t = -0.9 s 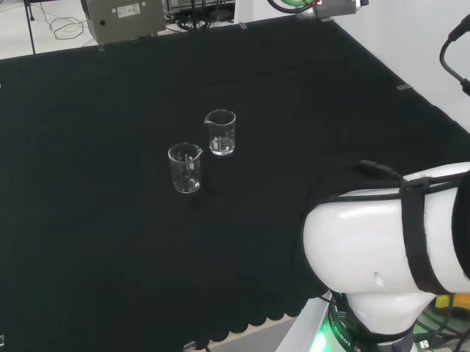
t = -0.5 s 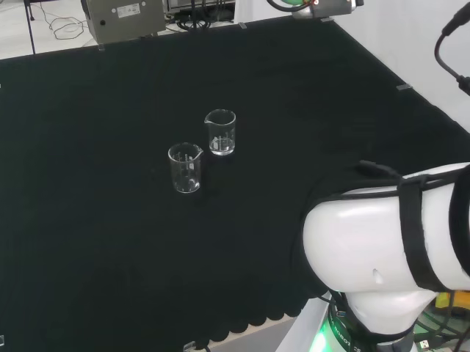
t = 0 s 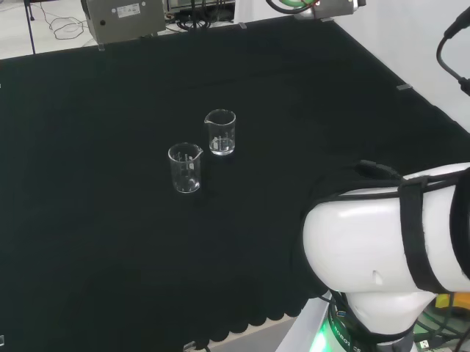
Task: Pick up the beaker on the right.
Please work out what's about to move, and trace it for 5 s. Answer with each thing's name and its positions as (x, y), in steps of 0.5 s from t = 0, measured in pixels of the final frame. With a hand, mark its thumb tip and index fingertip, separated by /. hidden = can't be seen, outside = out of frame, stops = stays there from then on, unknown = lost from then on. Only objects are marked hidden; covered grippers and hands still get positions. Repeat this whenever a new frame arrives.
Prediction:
black and white robot hand: outside outside (231, 16)/(241, 3) (230, 43)/(241, 17) (236, 63)/(248, 33) (237, 87)/(248, 55) (224, 124)/(225, 90) (224, 129)/(221, 95) (223, 131)/(216, 98) (221, 135)/(213, 104) (219, 138)/(212, 107)

